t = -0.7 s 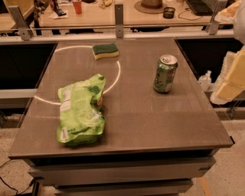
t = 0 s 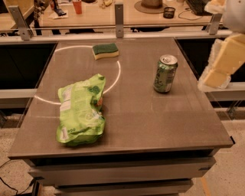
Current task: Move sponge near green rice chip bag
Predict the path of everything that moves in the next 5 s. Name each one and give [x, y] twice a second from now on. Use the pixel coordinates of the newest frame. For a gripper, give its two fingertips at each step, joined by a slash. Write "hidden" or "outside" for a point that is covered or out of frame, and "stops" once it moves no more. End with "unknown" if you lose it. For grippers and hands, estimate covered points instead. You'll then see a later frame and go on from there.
robot gripper with yellow fingers: [205, 88]/[207, 8] [177, 75]/[182, 8] [150, 62]/[157, 8] [130, 63]/[138, 16] [120, 62]/[128, 19] [115, 60]/[122, 21] [116, 59]/[122, 23] [118, 59]/[123, 24] [116, 60]/[122, 25] [115, 60]/[122, 27] [113, 59]/[122, 27]

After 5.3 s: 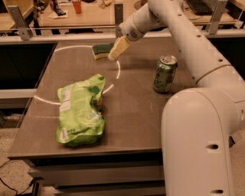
green and yellow sponge: [106, 51] [106, 51] [106, 51] [106, 51] [106, 51] [105, 52] [104, 52] [103, 53] [102, 54] [103, 52] [100, 52]
green soda can: [165, 74] [163, 73] [159, 72] [157, 71] stops
robot gripper with yellow fingers: [111, 58]/[120, 26] [110, 60]/[118, 30] [109, 61]/[118, 33] [109, 62]/[116, 35] [106, 65]/[114, 37] [105, 66]/[112, 39] [104, 68]/[109, 41] [103, 66]/[108, 44] [104, 59]/[106, 47] [105, 56]/[108, 45] [102, 56]/[105, 45]

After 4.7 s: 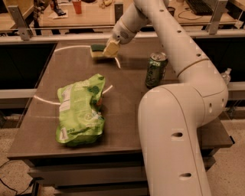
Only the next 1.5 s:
green and yellow sponge: [104, 51] [99, 52] [93, 54] [90, 54]
robot gripper with yellow fingers: [106, 55]/[108, 45] [100, 57]/[103, 46] [94, 58]/[97, 47] [90, 59]/[94, 47]

